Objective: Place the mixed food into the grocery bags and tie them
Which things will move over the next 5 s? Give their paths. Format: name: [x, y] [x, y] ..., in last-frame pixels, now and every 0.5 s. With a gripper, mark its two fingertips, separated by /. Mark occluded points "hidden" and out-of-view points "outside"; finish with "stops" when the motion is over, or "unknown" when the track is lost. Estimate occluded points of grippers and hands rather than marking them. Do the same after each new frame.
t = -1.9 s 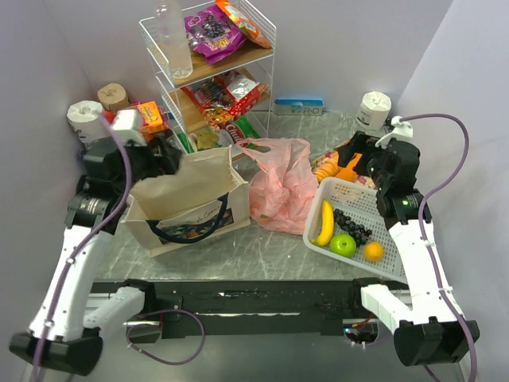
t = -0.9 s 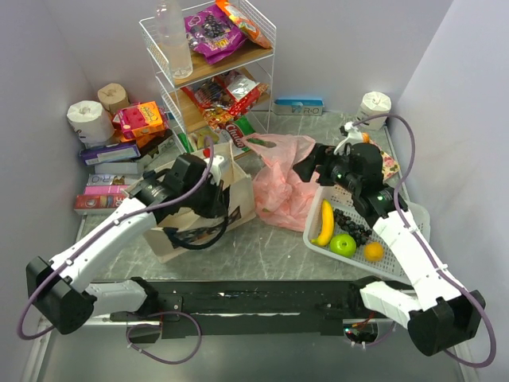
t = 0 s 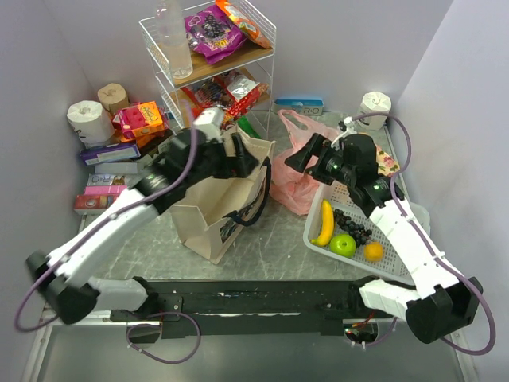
beige canvas tote bag: [220, 196] [220, 196] [222, 193] [235, 182] [239, 184] [242, 189] [242, 193] [243, 193] stops
pink plastic bag: [304, 166] [305, 166] [306, 165] [314, 160] stops
clear plastic bottle: [173, 38] [173, 38] [173, 38] [173, 38] [173, 38] [173, 38] [173, 38] [174, 38] [176, 34] [178, 30] [204, 41]
robot's left gripper: [233, 161]/[258, 161] [177, 166]/[206, 167] [193, 178]/[193, 178] [185, 169]/[185, 169] [166, 144]/[196, 142] [148, 47]/[185, 46] [141, 27]/[179, 27] [150, 17]/[187, 22] [164, 20]/[187, 24] [165, 16]/[188, 20] [178, 12]/[200, 17]
robot's right gripper: [286, 161]/[305, 169] [251, 179]/[271, 187] [254, 188]/[254, 188] [289, 176]/[289, 176] [284, 181]/[284, 181] [277, 177]/[277, 177] [276, 179]/[276, 179] [277, 180]/[277, 180] stops

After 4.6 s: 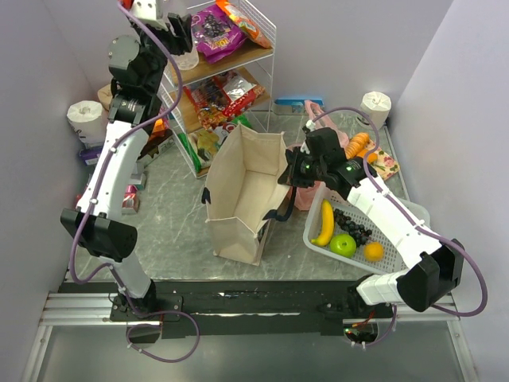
clear plastic bottle: [179, 29] [214, 45] [237, 145] [246, 184] [257, 204] [258, 208] stops
robot's left gripper: [165, 9]/[189, 14] [203, 26]/[225, 34] [233, 131]/[249, 141] [240, 184]/[255, 191] [240, 191]/[261, 199] [234, 124]/[260, 134] [208, 51]/[239, 45] [199, 54]/[225, 42] [202, 50]/[222, 40] [211, 44]/[211, 44] [206, 28]/[206, 28]

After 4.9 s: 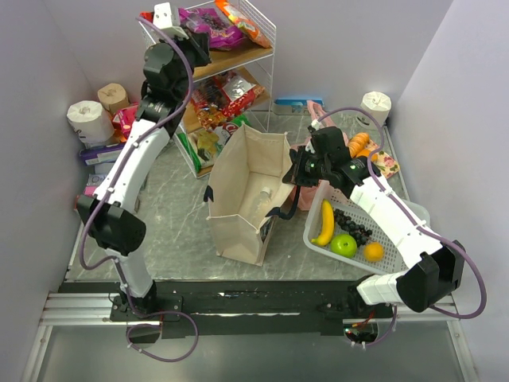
purple snack bag: [211, 29] [213, 40] [248, 102] [247, 176] [242, 194] stops
orange snack bag: [243, 24] [238, 36] stops
robot's left gripper: [207, 32]/[207, 32] [201, 18]/[201, 18] [239, 83]/[239, 83] [245, 172]/[246, 172] [230, 103]/[258, 113] [217, 61]/[245, 56] [210, 52]/[237, 44] [218, 49]/[240, 43] [230, 50]/[231, 49] [228, 55]/[228, 55] [222, 51]/[248, 57]

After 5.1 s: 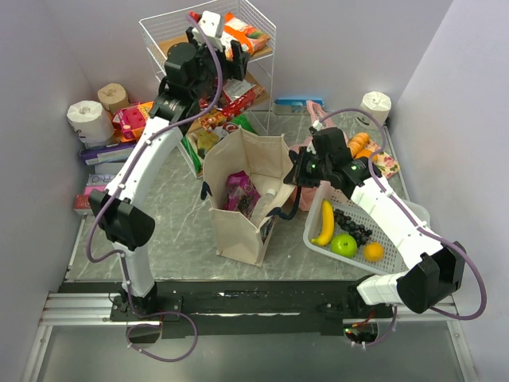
orange snack bag: [237, 38] [237, 39] [236, 41] [239, 42] [254, 74] [259, 150] [257, 178] [265, 204] [266, 204] [263, 204] [260, 205]
robot's left gripper: [222, 45]/[249, 53] [227, 54]/[251, 66] [237, 56]/[242, 58] [245, 54]/[245, 54] [249, 61]/[249, 61] [249, 144]/[249, 144] [251, 167]/[251, 167] [229, 159]/[254, 166] [190, 161]/[219, 159] [215, 179]/[215, 179] [213, 137]/[242, 148]

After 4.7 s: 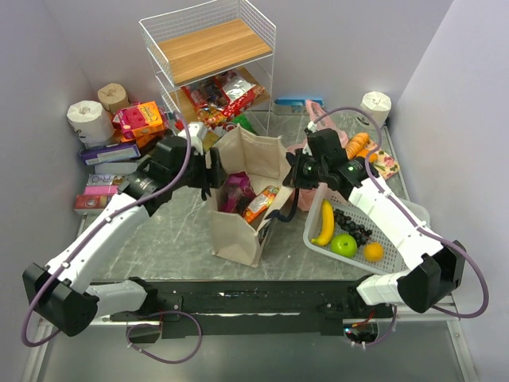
beige canvas tote bag: [247, 195] [247, 196] [247, 196] [248, 196] [248, 196] [248, 196] [248, 196] [248, 196] [247, 196] [247, 196] [220, 192]
large red snack bag: [224, 98] [224, 98] [224, 98] [220, 96] [220, 93] [231, 114] [243, 136] [249, 156] [251, 174] [253, 192] [223, 201]
robot's left gripper: [206, 173]/[227, 175] [215, 120]/[244, 133] [228, 107]/[252, 124] [226, 105]/[243, 116] [235, 108]/[235, 108] [237, 111]/[237, 111] [237, 113]/[237, 113] [237, 134]/[244, 139] [191, 131]/[221, 134] [211, 184]/[215, 183] [187, 174]/[187, 174]
robot's right gripper: [285, 182]/[285, 182] [287, 181]/[287, 181] [288, 182]/[288, 182] [290, 182]/[290, 182] [291, 182]/[291, 182] [291, 182]/[291, 182] [291, 182]/[291, 182] [291, 182]/[291, 182] [292, 182]/[292, 182] [290, 183]/[290, 183] [252, 190]/[252, 190]

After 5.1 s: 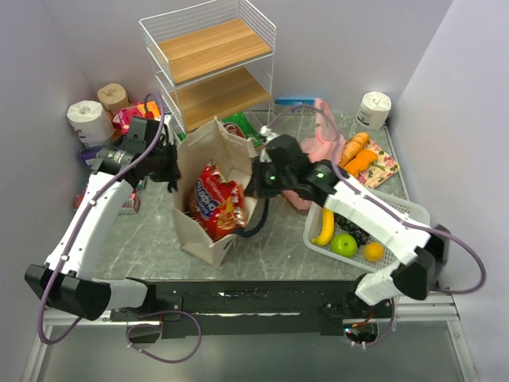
beige canvas tote bag: [215, 192] [175, 207] [146, 218] stops
pink plastic bag: [313, 161] [311, 161] [307, 164] [304, 165] [295, 169] [281, 187] [275, 197] [274, 195] [254, 167] [243, 185] [243, 192]
large red snack bag: [217, 202] [181, 214] [155, 224] stops
yellow banana: [325, 224] [325, 224] [325, 224] [325, 224] [325, 224] [325, 224] [325, 224] [325, 224] [325, 224] [325, 224] [329, 213]
robot's left gripper: [180, 175]/[180, 175] [117, 185]/[117, 185] [84, 147]/[122, 136] [208, 121]/[237, 118] [232, 124]/[257, 118] [250, 137]/[269, 127] [261, 148]/[278, 139] [278, 152]/[278, 152] [258, 136]/[258, 136] [244, 161]/[244, 161] [241, 157]/[241, 157]
robot's right gripper: [245, 193]/[245, 193] [190, 213]/[190, 213] [207, 170]/[231, 163] [293, 142]/[319, 146] [291, 152]/[296, 152] [279, 183]/[279, 183] [276, 189]/[276, 189] [271, 195]/[282, 191] [326, 177]/[341, 179] [324, 220]/[335, 222] [321, 230]/[333, 232]

